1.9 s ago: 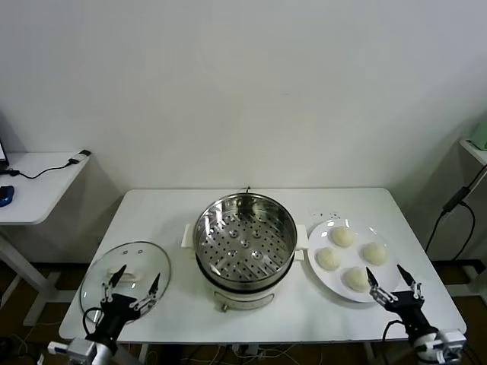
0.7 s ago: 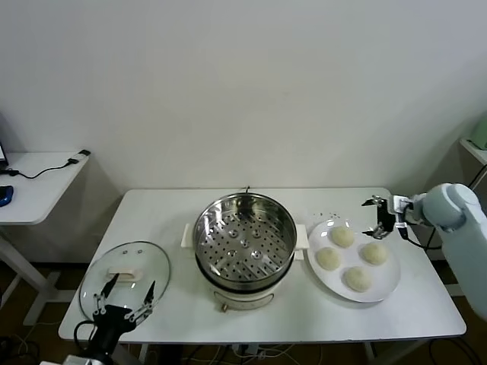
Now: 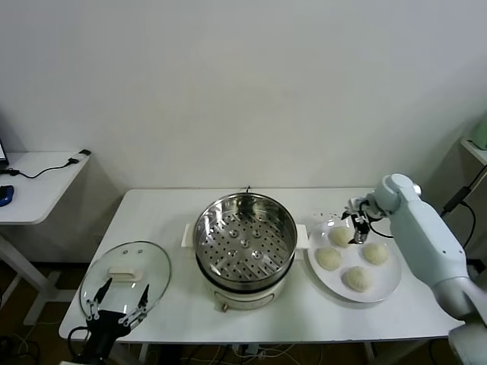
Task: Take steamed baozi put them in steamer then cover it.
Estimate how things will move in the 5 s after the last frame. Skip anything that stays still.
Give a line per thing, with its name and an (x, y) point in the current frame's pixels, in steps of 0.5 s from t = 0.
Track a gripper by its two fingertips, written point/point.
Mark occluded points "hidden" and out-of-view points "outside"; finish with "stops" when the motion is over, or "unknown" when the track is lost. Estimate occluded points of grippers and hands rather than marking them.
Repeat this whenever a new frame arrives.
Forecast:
white baozi: (342, 236) (341, 236) (341, 236) (336, 216) (305, 200) (260, 196) (247, 209) (241, 219) stops
robot's right gripper: (340, 223)/(347, 247) (339, 226)/(345, 249) (341, 229)/(346, 246) (333, 203)/(338, 220) (275, 168)/(284, 185) (243, 192)/(262, 201) (238, 211)/(258, 214) (233, 218)/(253, 220) (230, 217)/(257, 221) (250, 196)/(274, 213) (303, 192)/(314, 219)

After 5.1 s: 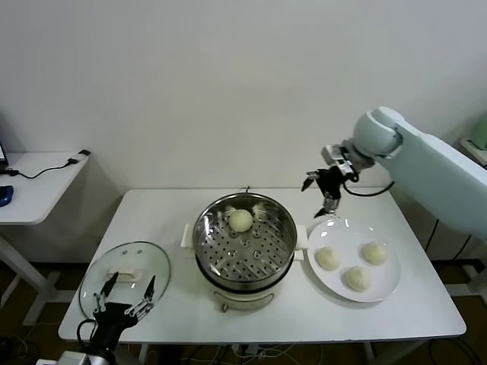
white baozi: (329, 259) (329, 259) (328, 259) (327, 258) (327, 258) (311, 239) (294, 220) (272, 210) (239, 227) (221, 238) (218, 243)
robot's left gripper: (117, 274)/(152, 277) (118, 278)/(153, 282) (117, 281)/(152, 285) (118, 282)/(152, 285) (118, 283)/(152, 286) (122, 279)/(156, 283) (125, 273)/(159, 277) (123, 272)/(157, 276) (123, 271)/(157, 273) (123, 267)/(157, 269) (126, 266)/(159, 268)
robot's right gripper: (312, 197)/(322, 224) (330, 227)/(338, 254) (327, 240)/(333, 266) (326, 246)/(332, 271) (326, 248)/(331, 270) (332, 240)/(336, 260) (313, 201)/(318, 222) (263, 203)/(268, 225) (232, 223)/(237, 244) (217, 230)/(221, 250) (219, 222)/(225, 248)

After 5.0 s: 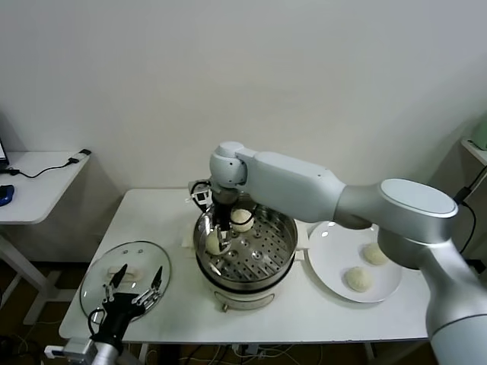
white baozi: (358, 279) (358, 279) (358, 279) (358, 279) (357, 279) (356, 279) (356, 277) (328, 251) (290, 216) (257, 227) (246, 252)
robot's left gripper: (125, 266)/(159, 268) (127, 267)/(161, 269) (131, 270)/(164, 272) (132, 279)/(165, 281) (129, 282)/(162, 283) (129, 283)/(162, 284) (130, 282)/(163, 284) (129, 277)/(162, 278) (125, 272)/(158, 272) (124, 269)/(157, 269) (123, 267)/(156, 267)
robot's right gripper: (218, 223)/(224, 249) (262, 199)/(270, 226) (336, 228)/(348, 257) (358, 256)/(372, 285) (356, 262)/(367, 289) (350, 265)/(361, 291) (353, 268)/(361, 287) (347, 239)/(353, 255) (281, 203)/(293, 217) (243, 232)/(262, 236) (237, 255)/(256, 253)

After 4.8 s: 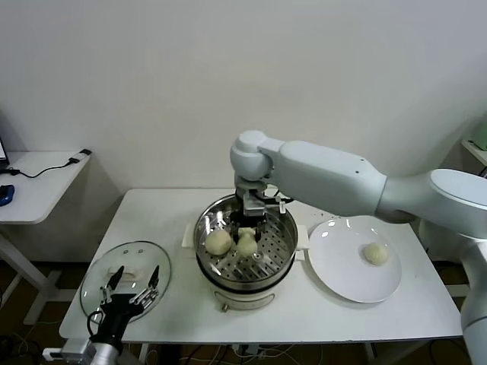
white baozi: (247, 245) (245, 266) stops
white baozi: (375, 253) (375, 253) (375, 253) (375, 253) (375, 253) (375, 253) (375, 253) (374, 254) (373, 253) (373, 247) (330, 205)
robot's right gripper: (237, 248)/(256, 247) (235, 268)/(255, 265) (229, 263)/(262, 260) (270, 208)/(297, 228) (340, 202)/(352, 229) (367, 225)/(377, 250) (368, 239)/(376, 263) (368, 242)/(377, 266) (369, 242)/(377, 264) (369, 238)/(374, 255) (322, 196)/(327, 213)

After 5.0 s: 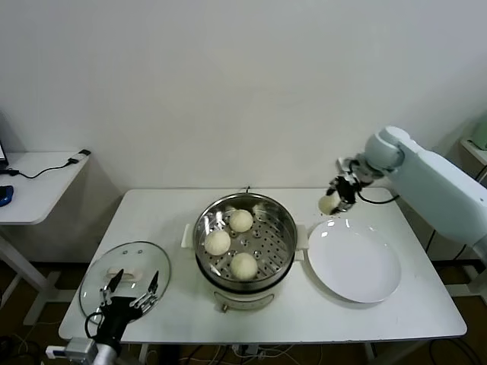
white baozi: (330, 205) (279, 200) (272, 226) (268, 232) stops
robot's left gripper: (122, 271)/(156, 273) (122, 264)/(155, 266) (119, 259)/(153, 261) (119, 257)/(153, 258) (120, 259)/(154, 260) (121, 257)/(155, 258) (111, 253)/(145, 249) (84, 243)/(122, 239) (76, 237)/(110, 246) (89, 244)/(102, 260) (94, 256)/(100, 274)
robot's right gripper: (322, 196)/(327, 213) (276, 195)/(282, 213) (271, 220)/(277, 237) (267, 225)/(273, 242) (267, 224)/(274, 245) (266, 199)/(272, 226) (270, 149)/(262, 178) (344, 133)/(317, 146) (413, 195)/(385, 192) (417, 225)/(390, 219) (413, 234)/(385, 228)

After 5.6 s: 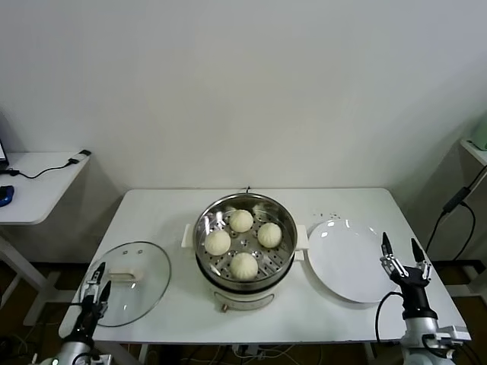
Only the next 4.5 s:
glass lid with white handle: (126, 284) (126, 284) (126, 284) (126, 282) (126, 277) (122, 276) (114, 275) (109, 264) (133, 238) (165, 224)
robot's left gripper: (103, 264)/(109, 281) (113, 261)/(119, 279) (115, 257)/(120, 274) (116, 248)/(122, 266) (117, 242)/(123, 260) (118, 246)/(121, 254) (112, 252)/(113, 254) (95, 235)/(97, 237) (108, 209)/(109, 211) (174, 186)/(176, 189)
robot's right gripper: (410, 239)/(383, 233) (410, 242)/(383, 235) (410, 242)/(383, 236) (409, 245)/(382, 239) (407, 248)/(380, 241) (406, 249)/(379, 242) (403, 248)/(376, 242) (401, 246)/(374, 240) (404, 251)/(376, 245) (408, 254)/(380, 248)

